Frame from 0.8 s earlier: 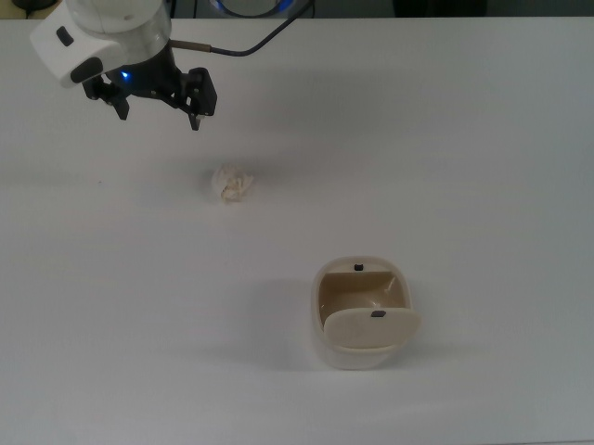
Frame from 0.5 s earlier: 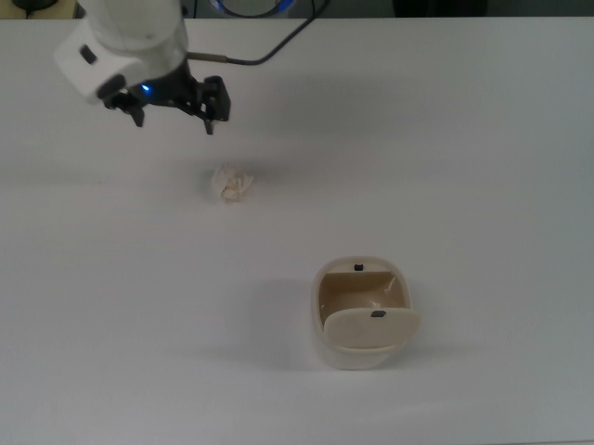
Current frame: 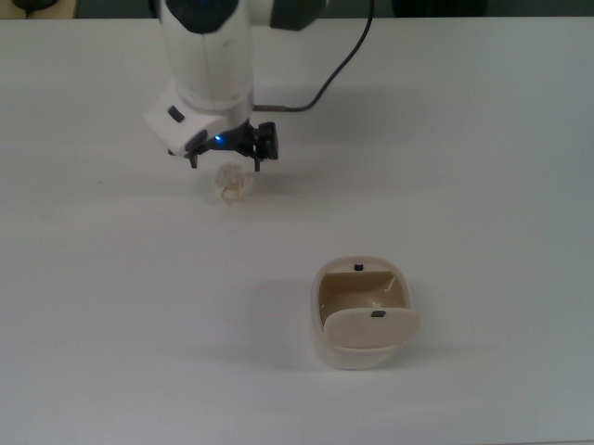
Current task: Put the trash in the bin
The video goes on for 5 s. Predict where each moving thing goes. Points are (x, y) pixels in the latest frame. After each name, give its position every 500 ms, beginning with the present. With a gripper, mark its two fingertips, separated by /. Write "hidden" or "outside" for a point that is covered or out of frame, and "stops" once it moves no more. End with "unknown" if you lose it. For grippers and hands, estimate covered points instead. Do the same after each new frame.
crumpled white paper: (232, 184) (232, 184) (236, 184) (234, 187) (227, 203) (279, 234) (332, 264) (337, 311) (337, 323) stops
gripper: (198, 163)/(255, 166) (214, 176)/(267, 180) (215, 181)/(266, 185) (219, 187)/(249, 189) (219, 208)/(236, 210) (249, 239)/(264, 241) (331, 274)/(344, 276) (312, 276)/(360, 286) (265, 221)/(325, 238) (204, 138)/(266, 150) (141, 103)/(206, 115)

